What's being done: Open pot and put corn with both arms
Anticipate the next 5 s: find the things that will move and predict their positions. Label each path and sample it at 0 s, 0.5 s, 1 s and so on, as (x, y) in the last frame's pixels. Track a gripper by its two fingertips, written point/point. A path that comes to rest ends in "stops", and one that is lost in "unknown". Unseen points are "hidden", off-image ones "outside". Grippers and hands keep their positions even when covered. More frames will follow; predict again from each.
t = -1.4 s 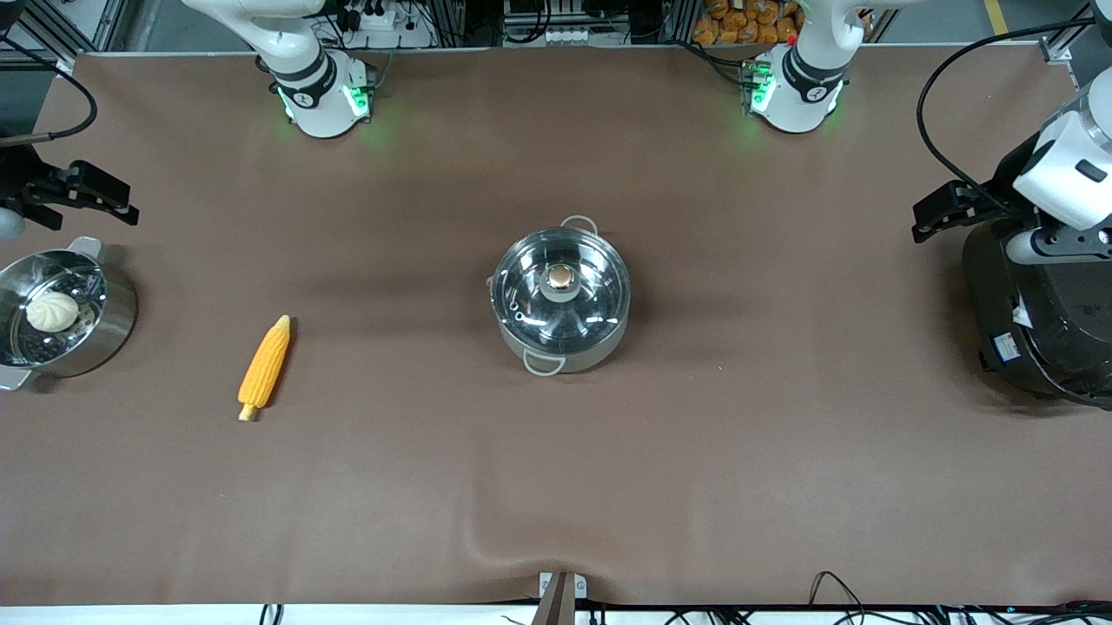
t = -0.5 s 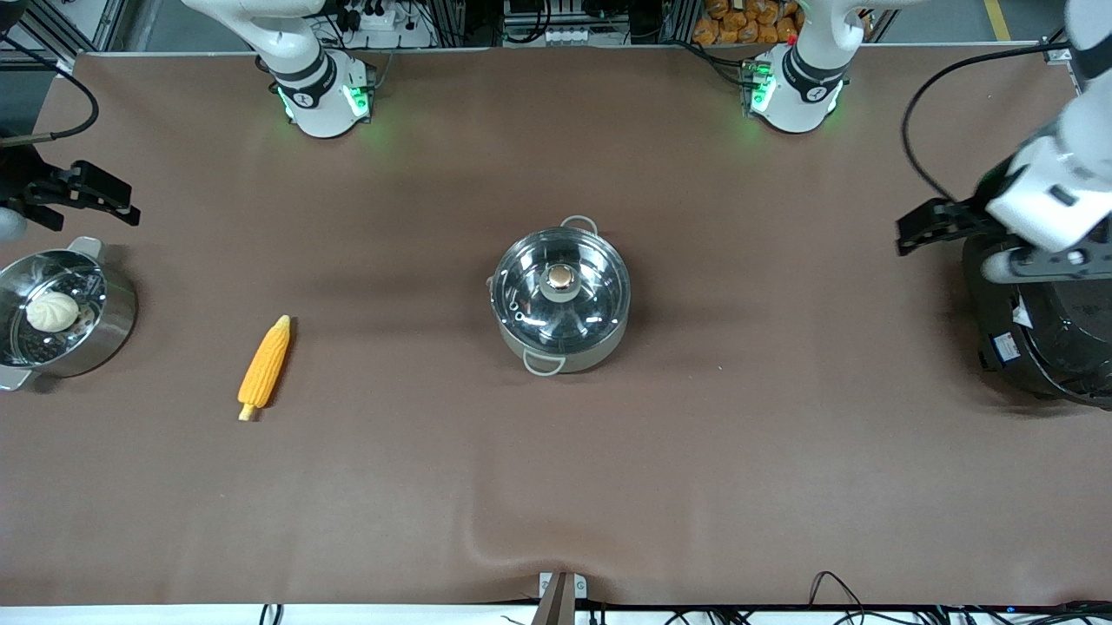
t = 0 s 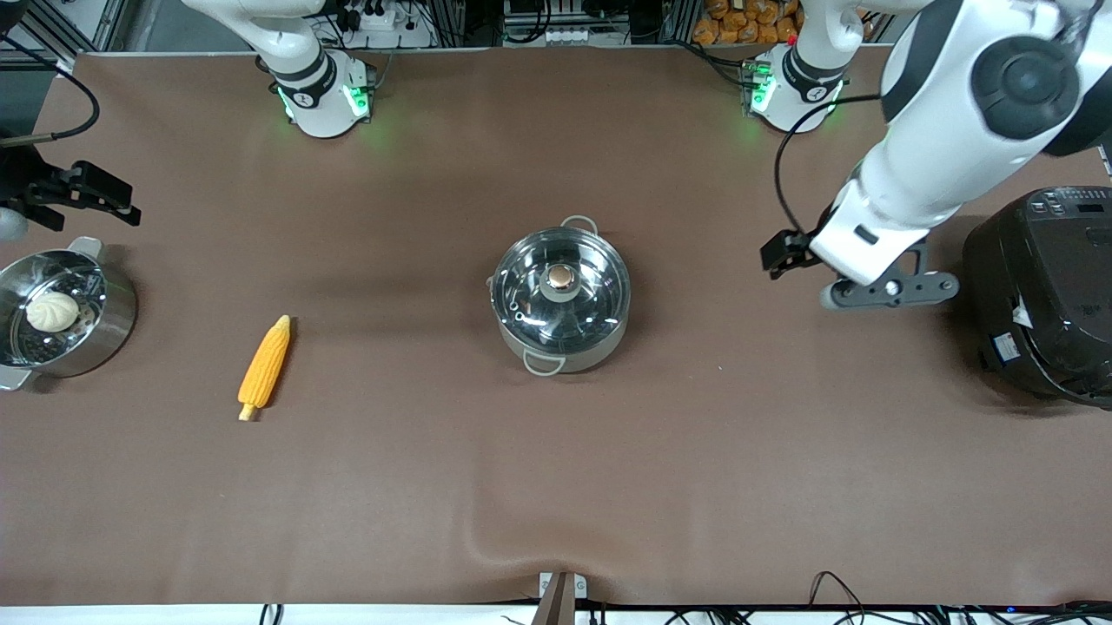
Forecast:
yellow corn cob: (264, 366) (264, 366) (264, 366) (264, 366) (264, 366) (264, 366) (264, 366) (264, 366) (264, 366) (270, 360) (338, 333)
glass pot lid with knob: (559, 288) (559, 288) (559, 288) (559, 288) (559, 288) (559, 288) (559, 288) (559, 288) (583, 297) (707, 325) (789, 343)
robot's left gripper: (775, 274)/(841, 269) (704, 284)/(766, 272) (639, 283)/(697, 267) (594, 291)/(647, 273) (562, 291)/(612, 273) (548, 287)/(597, 272) (542, 286)/(583, 274) (547, 285)/(573, 277) (553, 289)/(579, 281) (702, 322)/(731, 311) (814, 348)/(842, 339)
robot's right gripper: (66, 224)/(136, 219) (66, 224)/(136, 220) (77, 247)/(147, 241) (137, 309)/(200, 300) (170, 323)/(230, 314) (220, 347)/(269, 347) (215, 354)/(259, 362) (240, 362)/(281, 369) (252, 367)/(279, 372) (263, 368)/(282, 371) (332, 342)/(335, 342)

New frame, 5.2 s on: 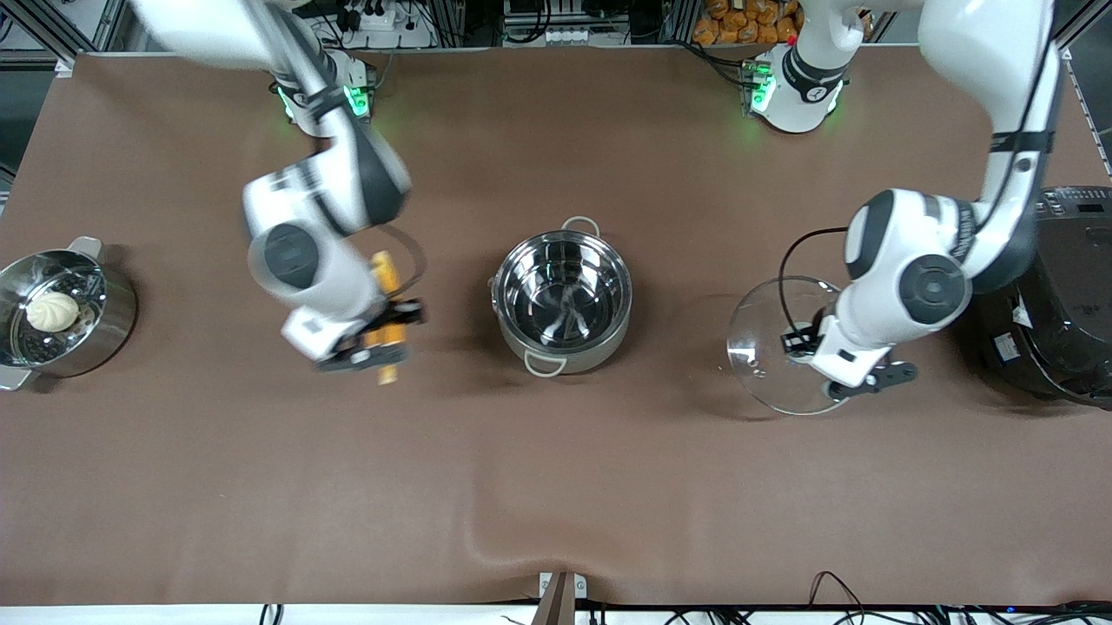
yellow corn cob: (384, 316) (455, 312) (525, 309) (551, 307) stops
robot's left gripper: (793, 348)/(819, 341) (785, 345)/(809, 338) (781, 345)/(804, 338) (782, 355)/(826, 342) (854, 353)/(909, 336) (904, 319)/(970, 307) (920, 264)/(991, 254) (912, 260)/(982, 252) (917, 257)/(989, 250) (934, 244)/(1008, 236) (937, 239)/(1011, 231)
robot's right gripper: (395, 324)/(397, 323) (499, 301)/(503, 301) (538, 290)/(540, 290) (545, 302)/(547, 302) (538, 306)/(561, 304) (483, 312)/(536, 310) (378, 342)/(434, 339) (232, 356)/(291, 351) (130, 267)/(198, 259) (98, 236)/(168, 227) (88, 229)/(160, 220)

